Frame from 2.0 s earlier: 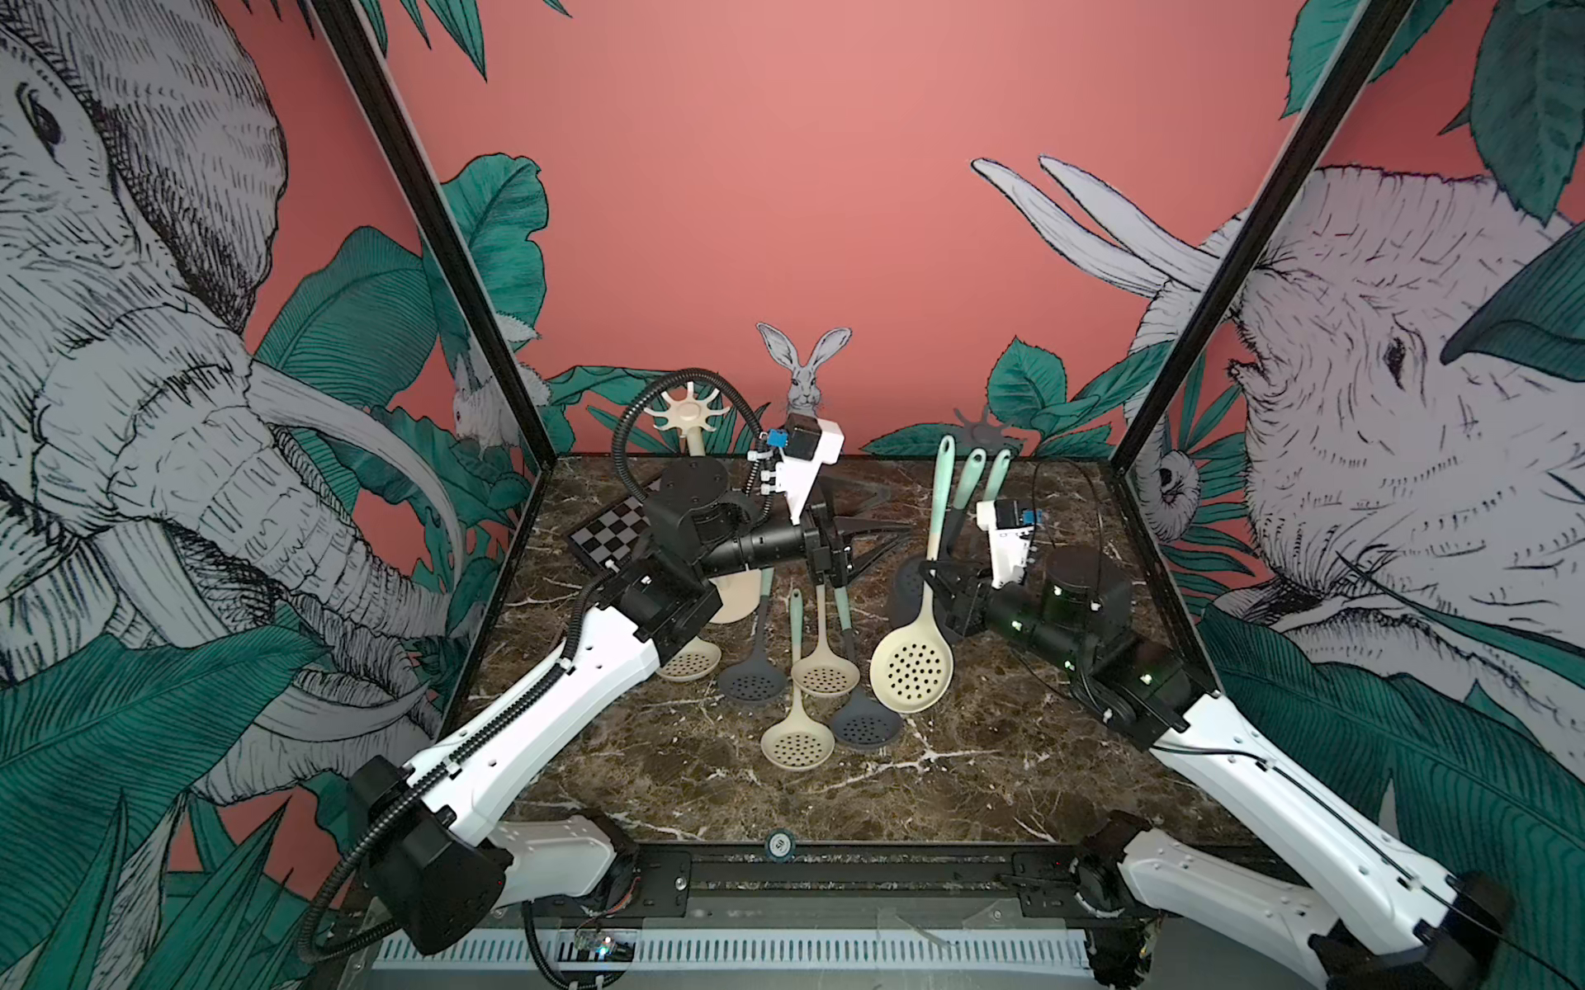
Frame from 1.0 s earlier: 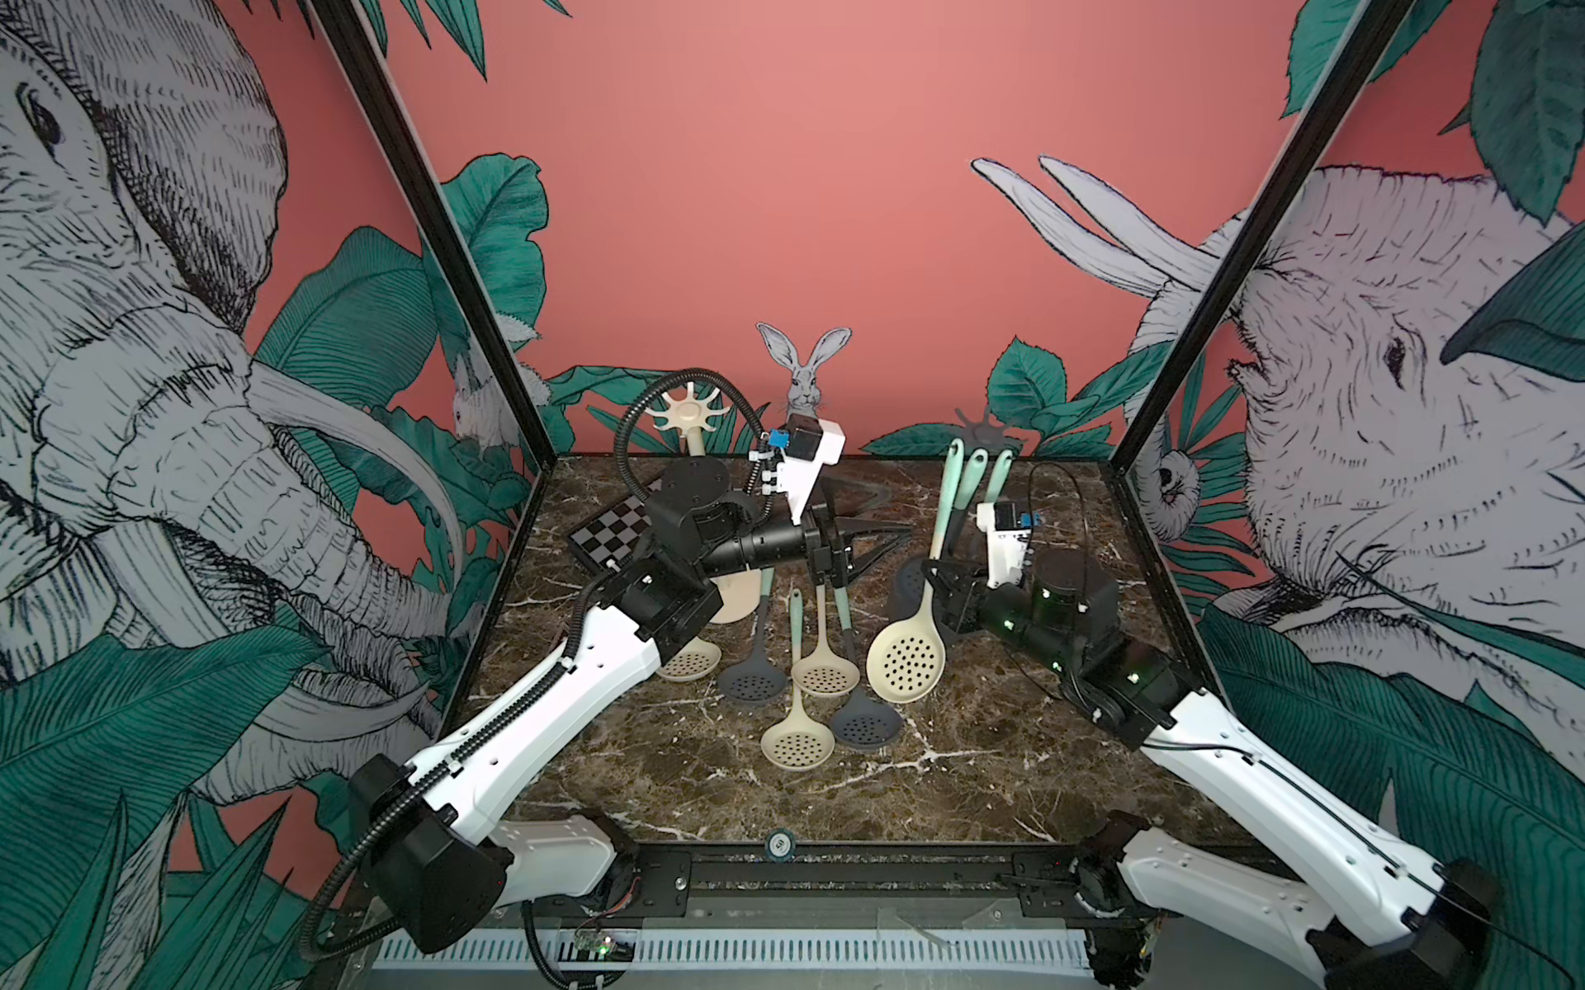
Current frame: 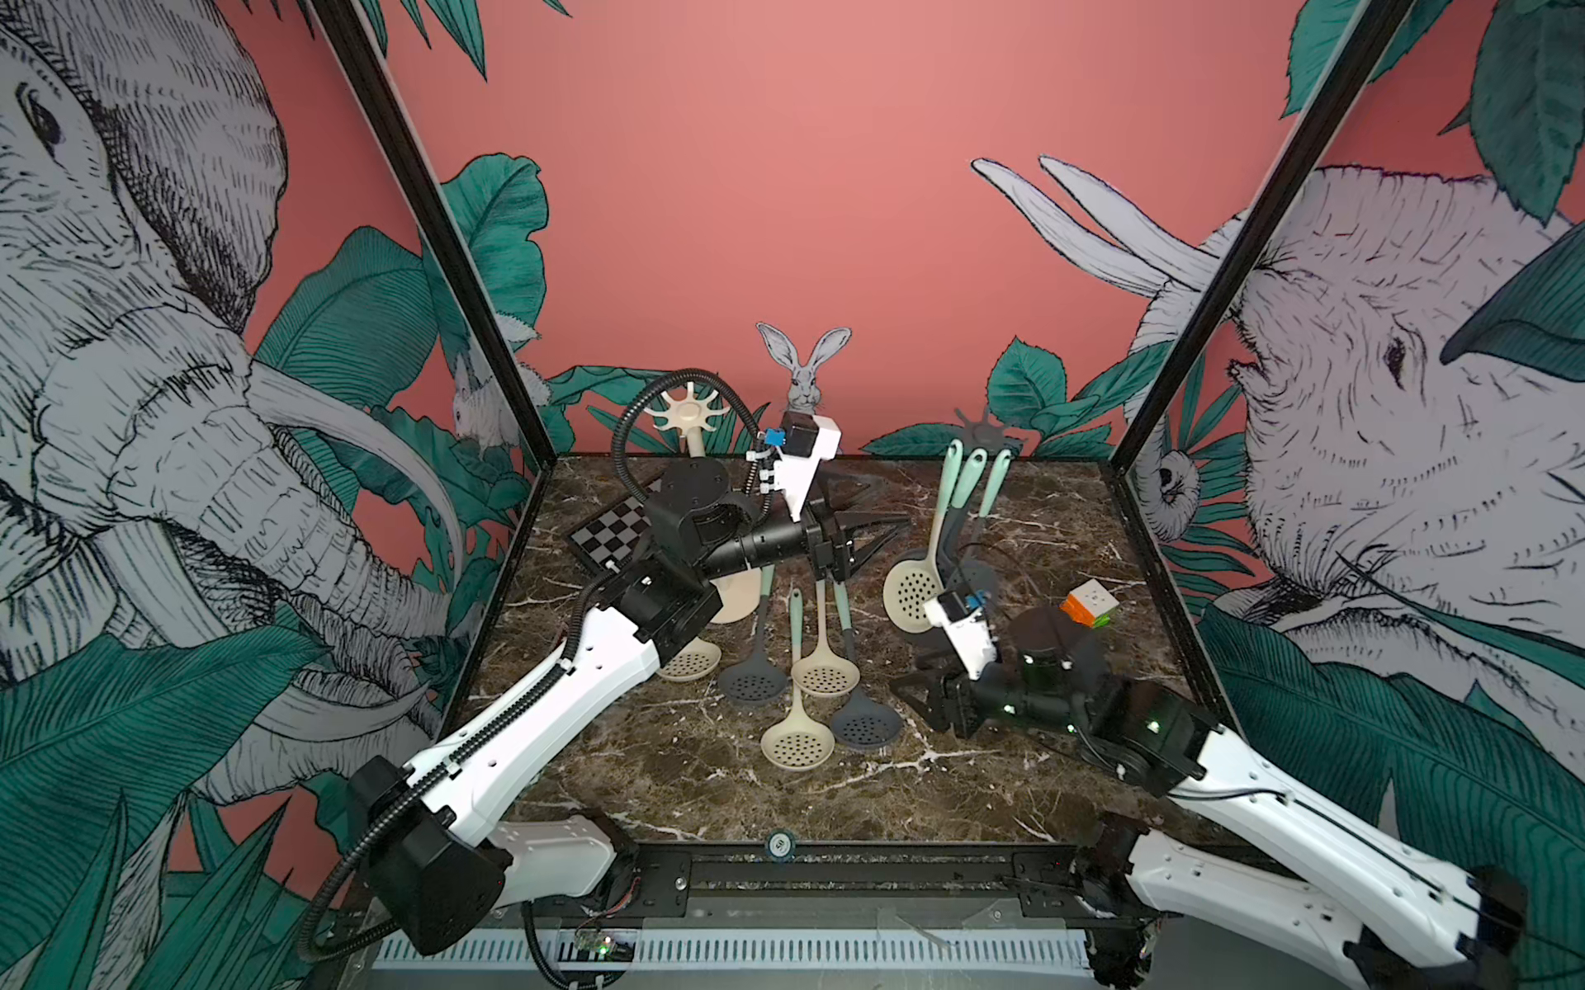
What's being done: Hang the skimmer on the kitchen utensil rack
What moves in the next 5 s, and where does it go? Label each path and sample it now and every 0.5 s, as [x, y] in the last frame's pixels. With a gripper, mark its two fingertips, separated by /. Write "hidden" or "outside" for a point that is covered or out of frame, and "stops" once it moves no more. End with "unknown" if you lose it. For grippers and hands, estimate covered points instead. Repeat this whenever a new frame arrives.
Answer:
cream skimmer with mint handle: [822, 639] [822, 639] [822, 639] [824, 628] [827, 603] [831, 577] [829, 543] [826, 523] stops
robot's left gripper: [881, 482]/[906, 518] [823, 460]/[862, 492] [807, 462]/[849, 491] [803, 465]/[845, 493] [800, 467]/[842, 493] [795, 467]/[836, 493] [791, 472]/[832, 497] [790, 469]/[832, 491] [823, 475]/[838, 483] [833, 472]/[835, 473] [840, 467]/[842, 468]
robot's right gripper: [891, 684]/[913, 665] [823, 716]/[847, 680] [802, 712]/[821, 678] [807, 717]/[820, 689] [810, 695]/[810, 695] [815, 682]/[815, 682] [814, 640]/[814, 640] [817, 631]/[817, 630] [814, 632]/[814, 632] [829, 661]/[851, 625] [840, 570]/[875, 547]

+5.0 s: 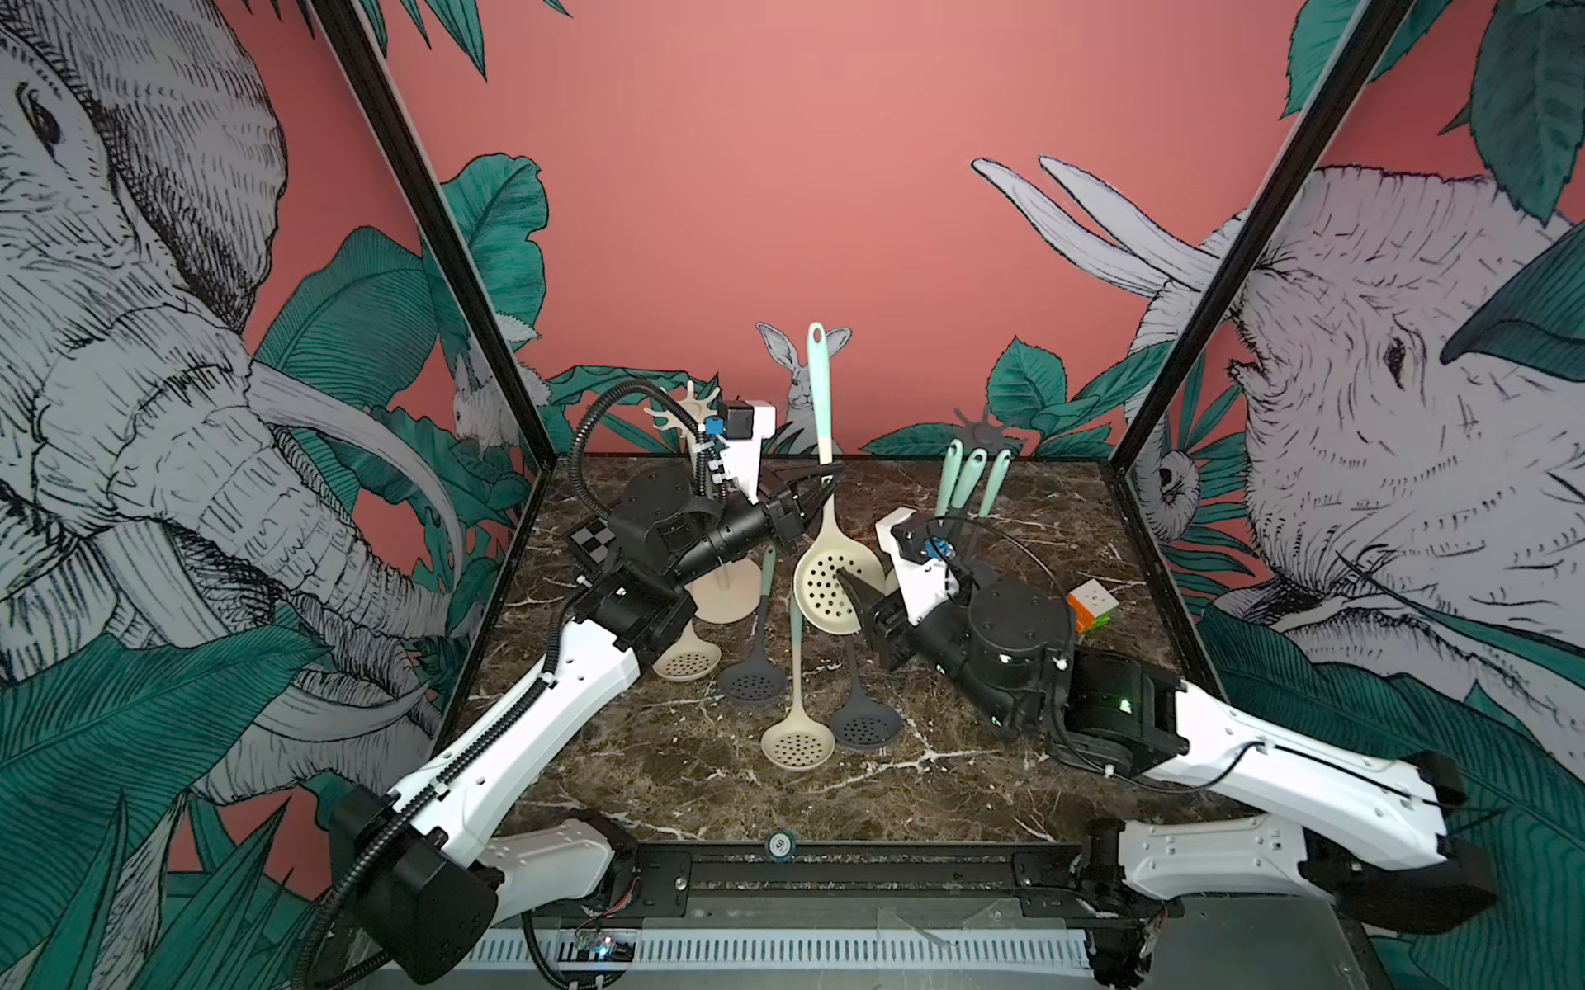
cream skimmer with mint handle: [832, 512] [837, 522] [842, 525] [878, 553] [894, 580] [888, 597] [889, 599] [882, 589] [862, 567] [845, 552] [833, 545]
robot's left gripper: [840, 467]/[842, 468] [849, 476]/[851, 478] [861, 481]/[862, 483] [851, 474]/[862, 494] [906, 498]/[913, 518] [912, 509]/[915, 520] [914, 512]/[916, 520] [912, 515]/[913, 519] [863, 475]/[867, 477] [831, 467]/[835, 468] [819, 467]/[823, 467]
robot's right gripper: [840, 570]/[875, 547] [835, 527]/[865, 515] [831, 529]/[839, 525] [876, 547]/[877, 546] [880, 594]/[880, 593] [877, 606]/[877, 605] [877, 606]/[877, 605] [882, 608]/[888, 600] [923, 554]/[952, 539] [846, 536]/[880, 522] [808, 534]/[839, 523]

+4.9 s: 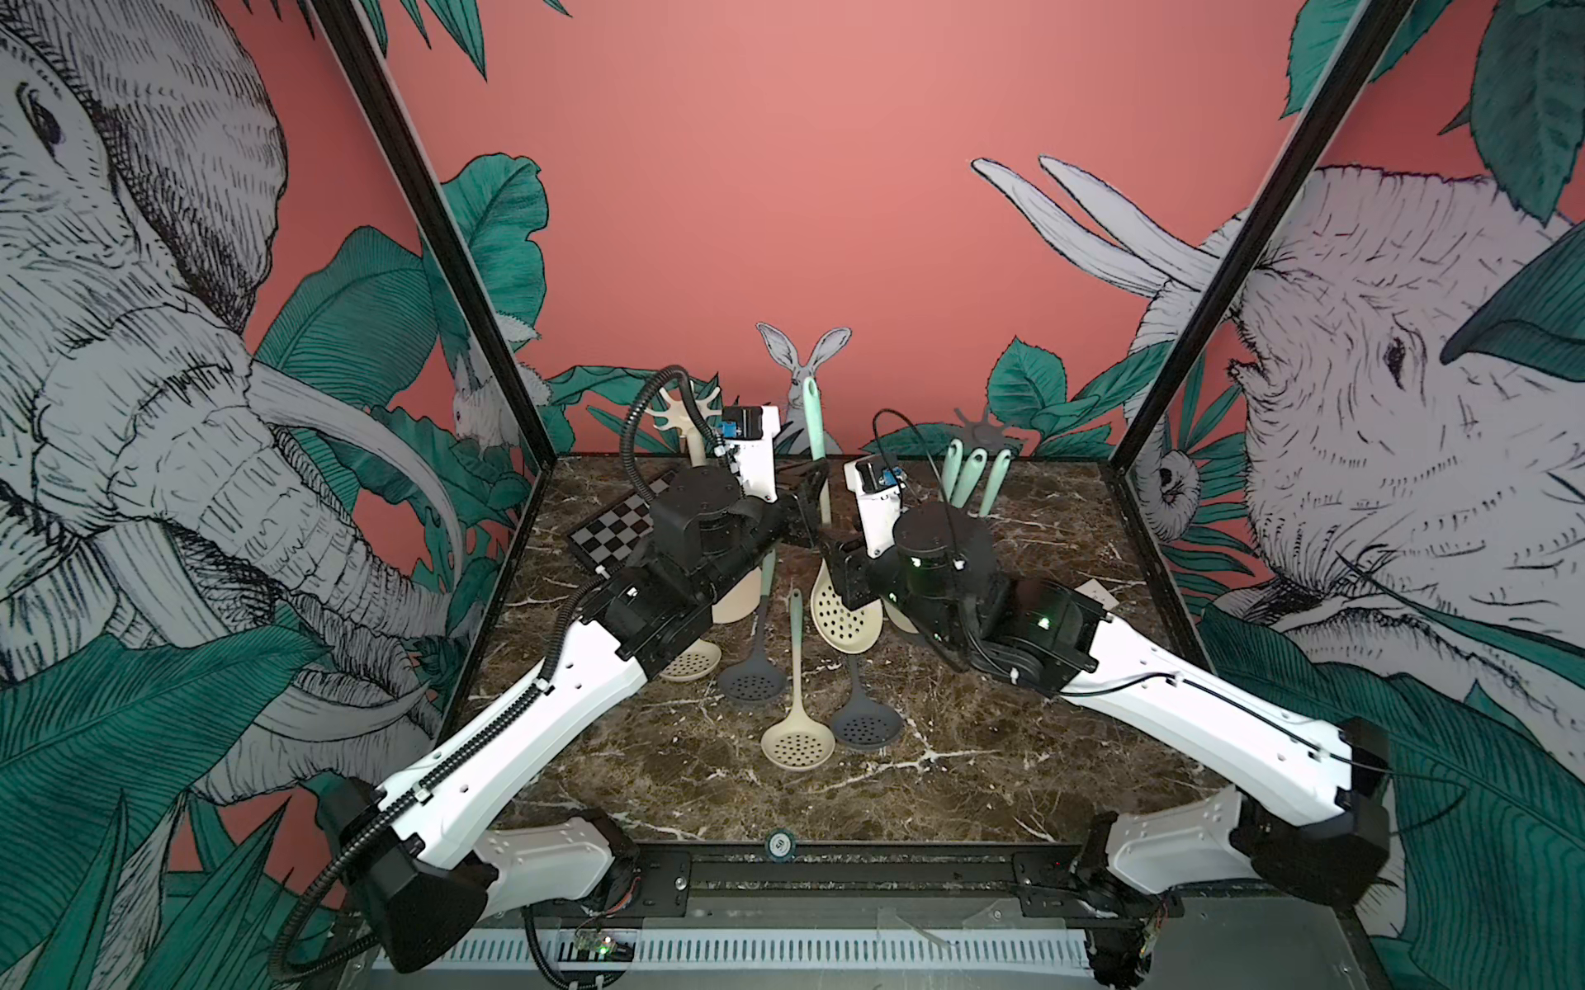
cream skimmer with mint handle: [835, 544] [827, 547] [833, 545] [886, 532] [1039, 526] [1087, 559] [1070, 562] [1068, 560] [1054, 557] [1042, 556] [1032, 555]
robot's left gripper: [821, 465]/[825, 465] [807, 470]/[811, 470] [805, 473]/[810, 473] [759, 465]/[800, 466] [747, 461]/[789, 464] [758, 462]/[801, 465] stops
robot's right gripper: [815, 532]/[847, 520] [804, 533]/[828, 525] [808, 533]/[811, 532] [854, 521]/[857, 520] [1024, 533]/[1026, 532] [1078, 559]/[1080, 559] [1067, 557]/[1069, 557] [1069, 556]/[1071, 556] [1052, 551]/[1054, 551] [1040, 557]/[1042, 557] [1030, 562]/[1043, 562]

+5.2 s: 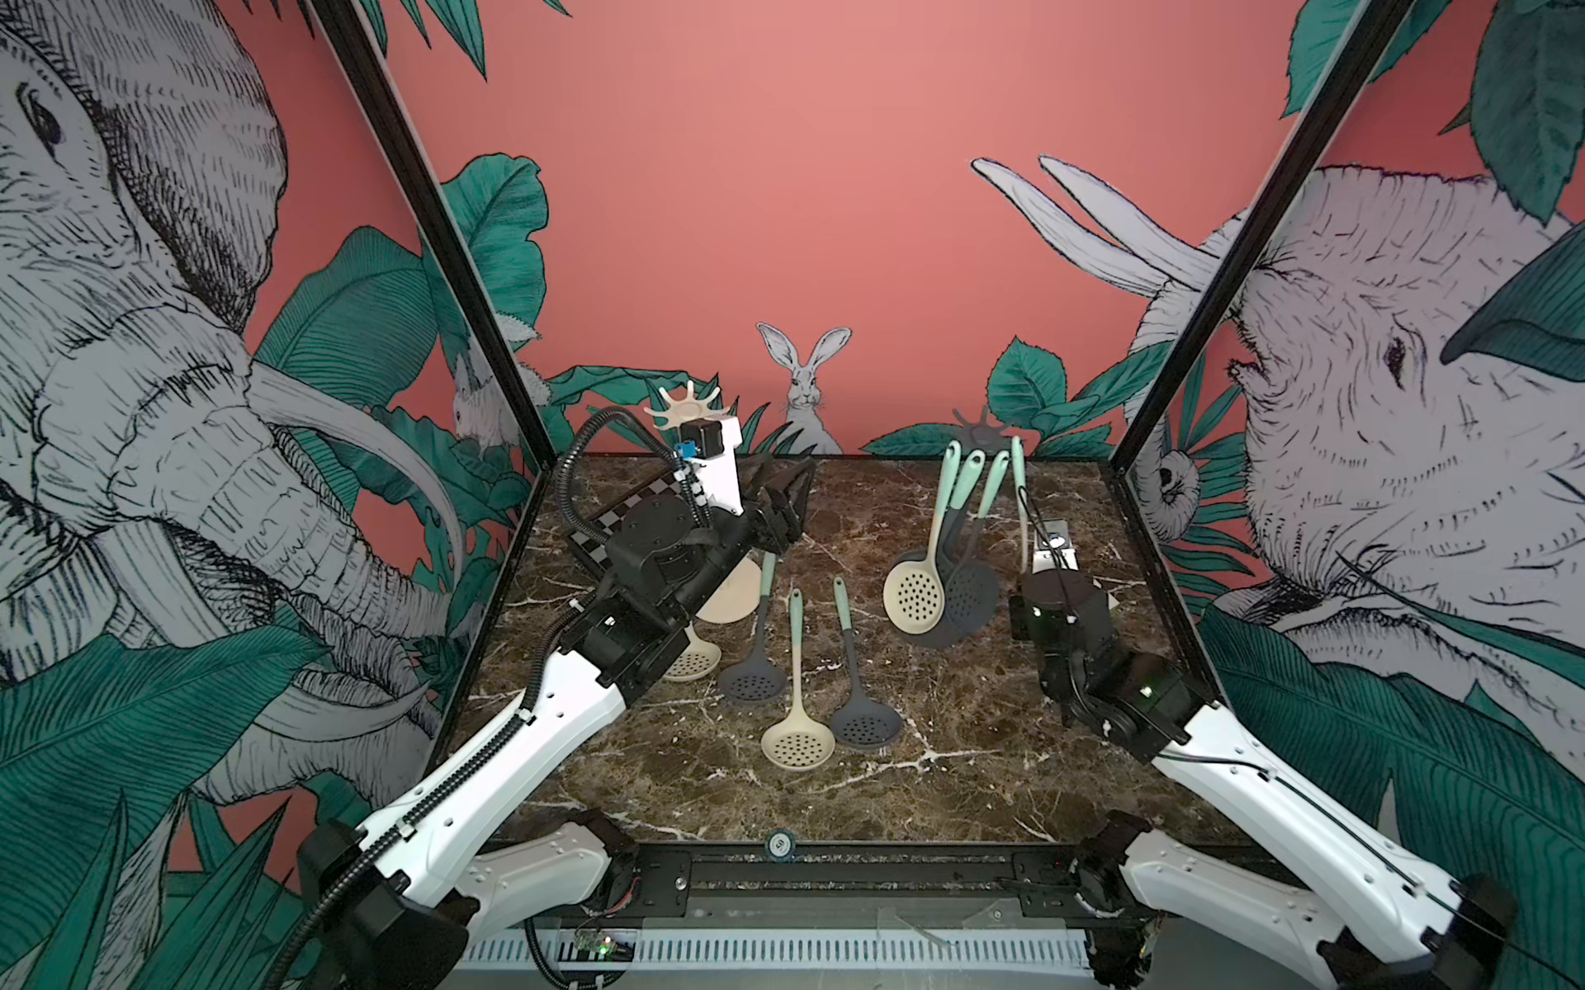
cream skimmer with mint handle: [1028, 554] [996, 544] stops
cream skimmer with mint handle: [686, 621] [686, 621] [686, 621] [686, 621] [686, 621] [686, 621] [681, 617] [655, 597] [613, 557] [611, 518] [637, 521]
robot's left gripper: [772, 456]/[811, 463] [761, 405]/[802, 415] [667, 514]/[704, 509] [678, 687]/[704, 662] [670, 700]/[686, 672] [665, 699]/[675, 672] [671, 686]/[672, 684] [650, 680]/[650, 678] [594, 640]/[595, 639] [596, 604]/[597, 603] [624, 613]/[625, 612]
robot's right gripper: [1034, 566]/[1063, 566] [1057, 569]/[1090, 571] [1022, 555]/[1053, 553] [949, 548]/[974, 543] [942, 548]/[967, 543] [933, 548]/[958, 543] [928, 551]/[953, 545] [925, 552]/[950, 547] [921, 525]/[942, 515] [758, 503]/[773, 483] [659, 508]/[676, 489]

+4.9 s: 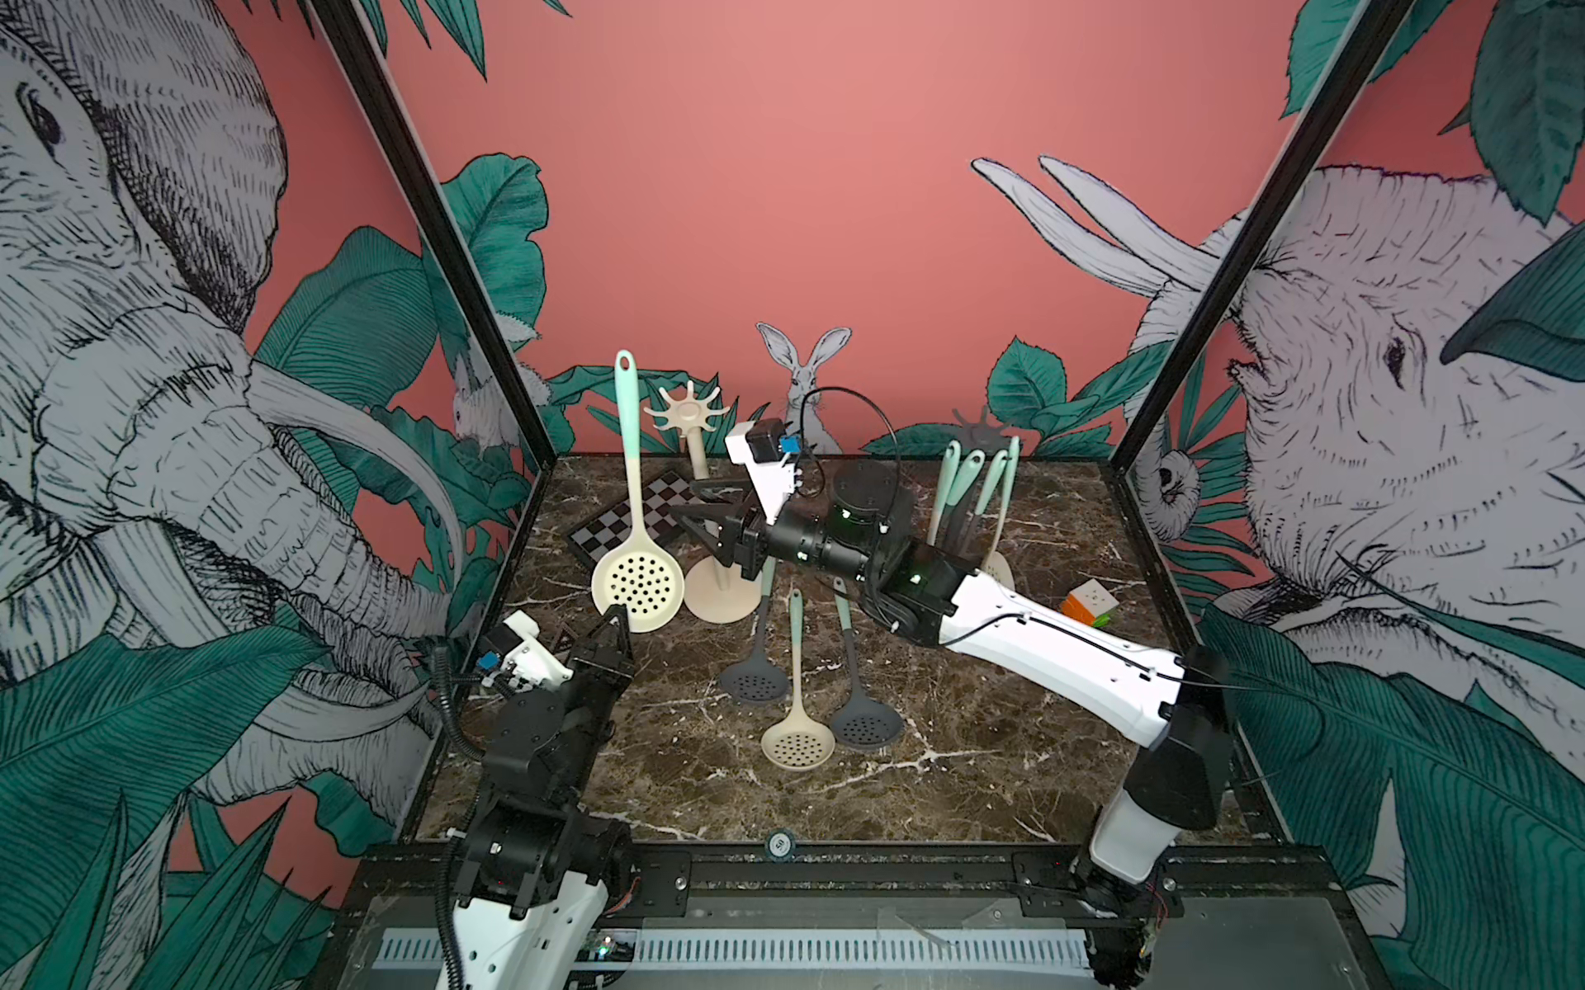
cream skimmer with mint handle: [637, 520] [637, 525] [642, 528] [648, 531] [667, 546] [690, 564] [703, 575] [703, 580] [703, 583] [705, 588] [708, 595]
robot's right gripper: [673, 510]/[689, 490] [640, 513]/[657, 494] [628, 515]/[643, 499] [634, 504]/[634, 504] [673, 528]/[673, 527] [696, 546]/[696, 546] [695, 550]/[696, 549] [697, 558]/[698, 558] [698, 560]/[698, 560] stops

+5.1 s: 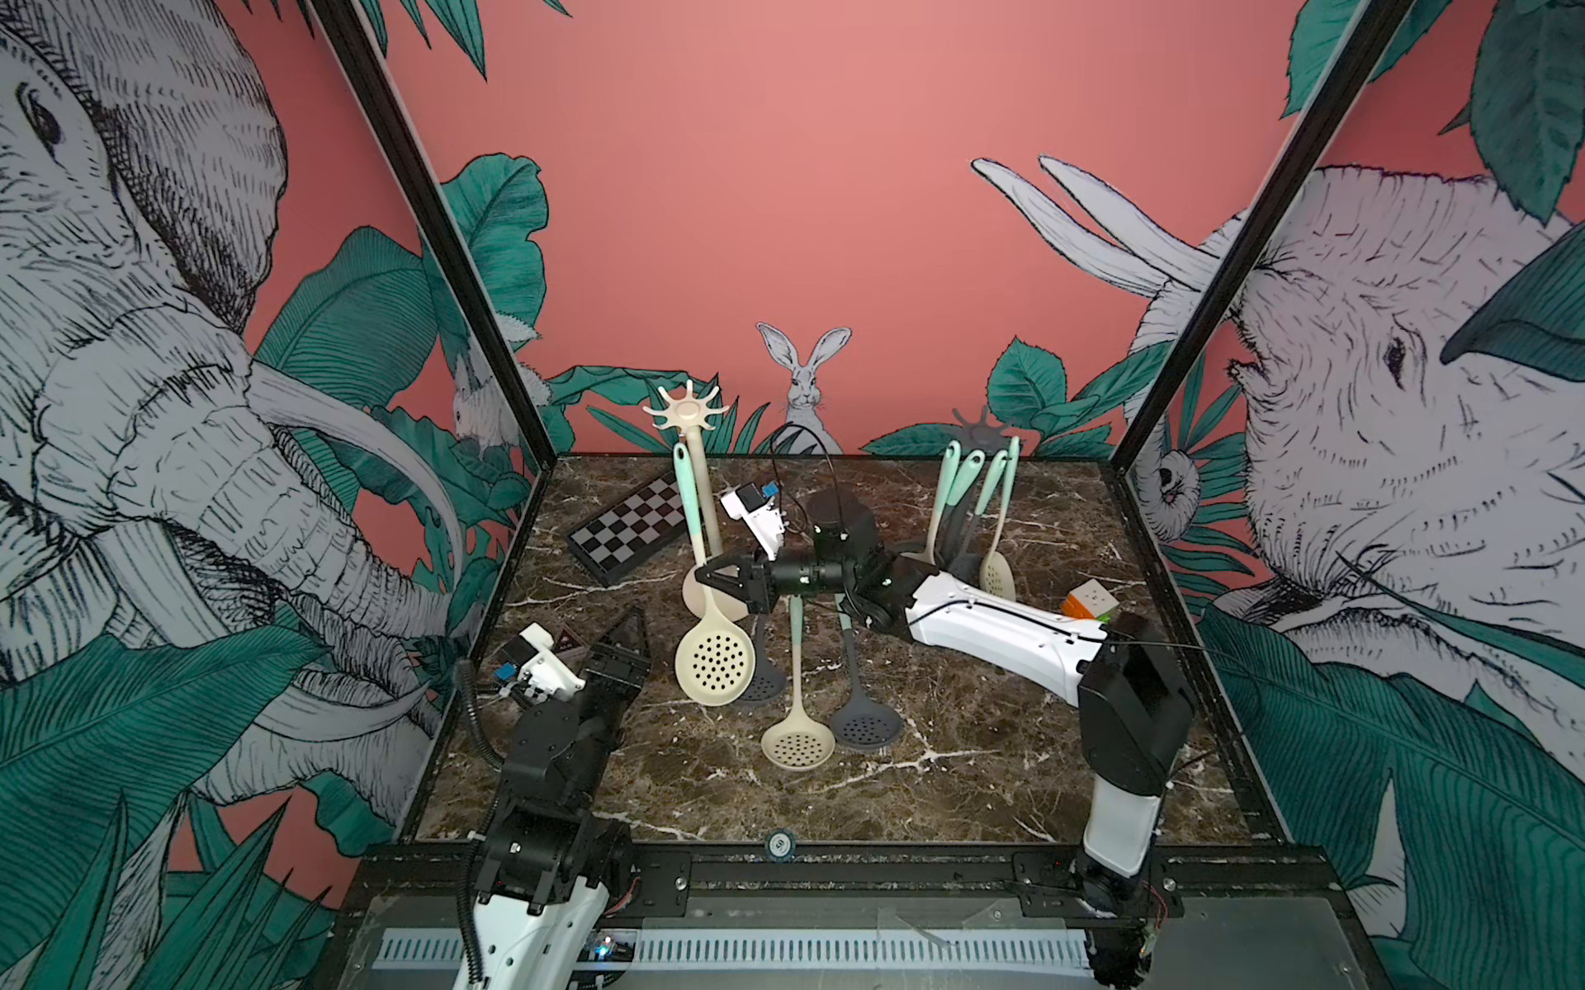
cream skimmer with mint handle: [708, 596] [707, 588] [707, 580] [706, 579] [704, 581] [705, 576] [706, 540] [708, 527] stops
robot's right gripper: [698, 574]/[699, 574] [696, 574]/[696, 574] [698, 547]/[698, 547] [697, 557]/[698, 556] [696, 559]/[697, 559] [695, 558]/[696, 557] [704, 572]/[715, 565] [752, 617]/[767, 604] [757, 713]/[771, 685] [748, 713]/[760, 686] [747, 710]/[754, 692]

